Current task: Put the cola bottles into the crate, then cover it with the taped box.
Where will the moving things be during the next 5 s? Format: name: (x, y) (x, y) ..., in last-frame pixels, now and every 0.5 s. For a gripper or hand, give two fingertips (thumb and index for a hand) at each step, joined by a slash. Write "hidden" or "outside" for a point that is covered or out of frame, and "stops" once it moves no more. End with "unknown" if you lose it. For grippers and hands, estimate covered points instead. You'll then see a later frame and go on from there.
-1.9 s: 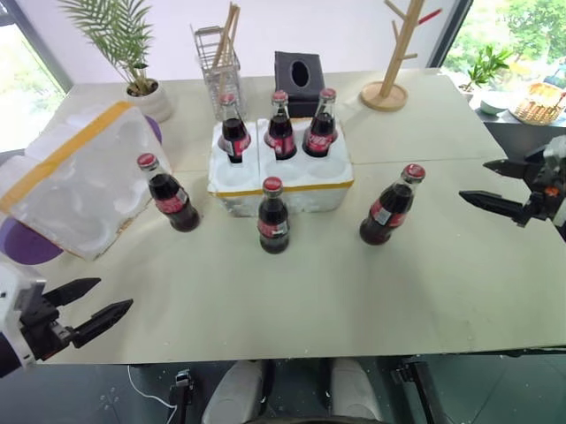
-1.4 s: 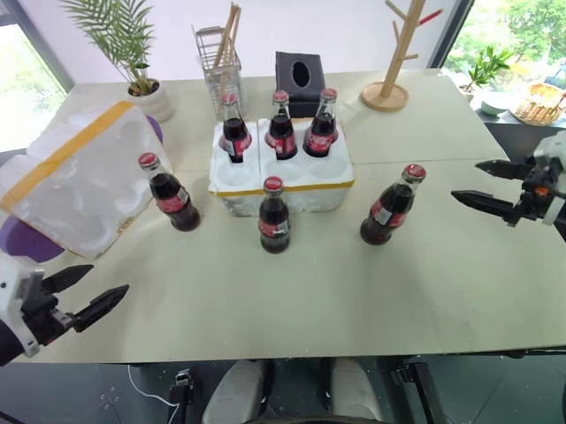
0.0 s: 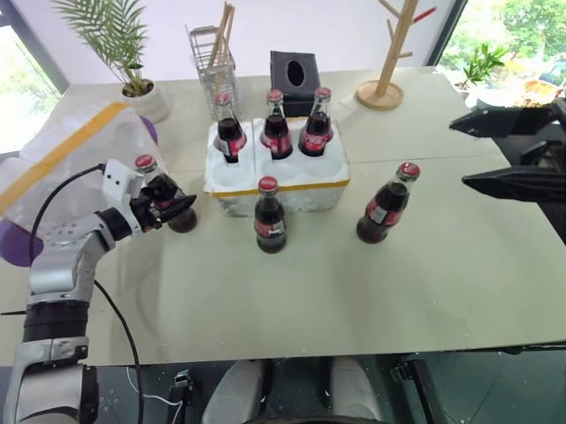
glass cola bottle: (168, 197) (165, 172) (201, 138) (219, 140) (222, 157) (223, 163) (224, 163) (222, 164) (217, 165) (212, 166) (208, 167)
glass cola bottle: (270, 217) (270, 216) (265, 216) (264, 215) (264, 215) (264, 215) (264, 215) (264, 215) (260, 215) (266, 163) (261, 131)
glass cola bottle: (386, 206) (386, 204) (379, 202) (378, 201) (378, 201) (380, 201) (379, 201) (378, 201) (373, 200) (369, 200) (365, 200)
white foam box with yellow tape: (70, 182) (70, 178) (64, 183) (63, 184) (64, 183) (65, 183) (65, 183) (65, 184) (60, 186) (55, 188) (49, 191)
left gripper: (173, 184)/(196, 196) (187, 163)/(200, 182) (221, 131)/(233, 151) (236, 136)/(248, 154) (234, 141)/(248, 161) (198, 89)/(208, 120) (198, 169)/(203, 208) (193, 185)/(201, 226) (192, 181)/(202, 221) (190, 179)/(201, 219) (190, 176)/(203, 216)
right gripper: (448, 126)/(461, 179) (445, 129)/(453, 180) (439, 129)/(438, 178) (432, 128)/(427, 176) (424, 124)/(420, 173) (428, 131)/(429, 184) (359, 200)/(346, 243) (297, 202)/(277, 234) (267, 203)/(248, 234) (257, 163)/(241, 188) (250, 135)/(236, 154)

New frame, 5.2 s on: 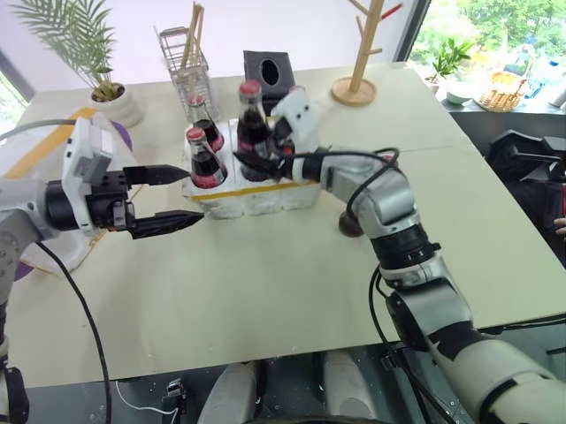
glass cola bottle: (206, 168) (208, 167) (209, 167) (215, 165) (217, 164) (218, 164) (218, 164) (211, 165) stops
glass cola bottle: (254, 133) (257, 147) (258, 154) (268, 158) (269, 158) (270, 158) (270, 158) (263, 159) stops
glass cola bottle: (363, 200) (365, 200) (366, 200) (370, 200) (370, 200) (376, 202) (371, 200) (375, 153) (336, 136) (307, 149) (304, 153)
white foam box with yellow tape: (47, 192) (49, 191) (51, 190) (57, 187) (59, 186) (60, 185) (61, 184) (53, 188) stops
left gripper: (191, 174)/(204, 215) (197, 170)/(209, 211) (204, 165)/(216, 206) (216, 158)/(226, 199) (223, 154)/(230, 194) (228, 157)/(233, 198) (234, 156)/(238, 198) (236, 157)/(240, 198) (230, 158)/(237, 199) outside outside
right gripper: (246, 135)/(233, 153) (272, 141)/(255, 162) (301, 140)/(278, 166) (344, 156)/(318, 184) (386, 197)/(361, 222) (401, 209)/(371, 226) (387, 198)/(357, 210) (364, 148)/(339, 162) (323, 134)/(305, 149) (324, 131)/(311, 155) (367, 110)/(357, 149)

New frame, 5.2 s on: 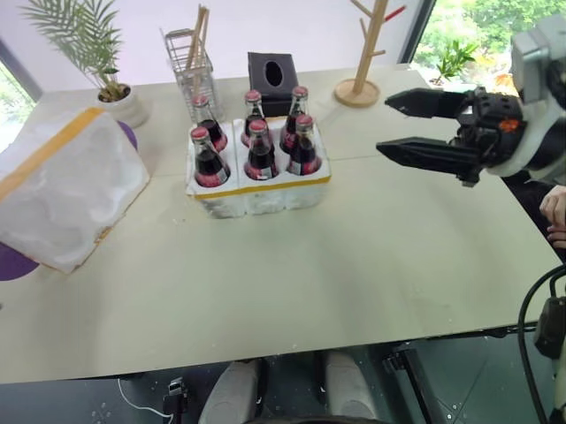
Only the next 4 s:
white foam box with yellow tape: (52, 189) (60, 181) (69, 172) (79, 161) (90, 32) (229, 59) (265, 86) (267, 110) (263, 130)
left gripper: outside outside (31, 223)/(51, 245) (34, 219)/(46, 228) outside (170, 74)/(169, 81) (174, 78)/(174, 86) (180, 97)/(180, 105) (181, 130)/(183, 156)
right gripper: (384, 102)/(376, 147) (382, 110)/(375, 154) (404, 99)/(393, 142) (408, 110)/(396, 152) (417, 125)/(402, 165) (426, 137)/(408, 172) (415, 142)/(398, 174) (410, 140)/(393, 172) (406, 143)/(388, 173)
human hand: (548, 229)/(548, 238) (553, 235)/(554, 244) (547, 232)/(547, 240) (545, 232)/(547, 240) (547, 233)/(549, 241) (547, 233)/(549, 241) (552, 237)/(553, 245) stops

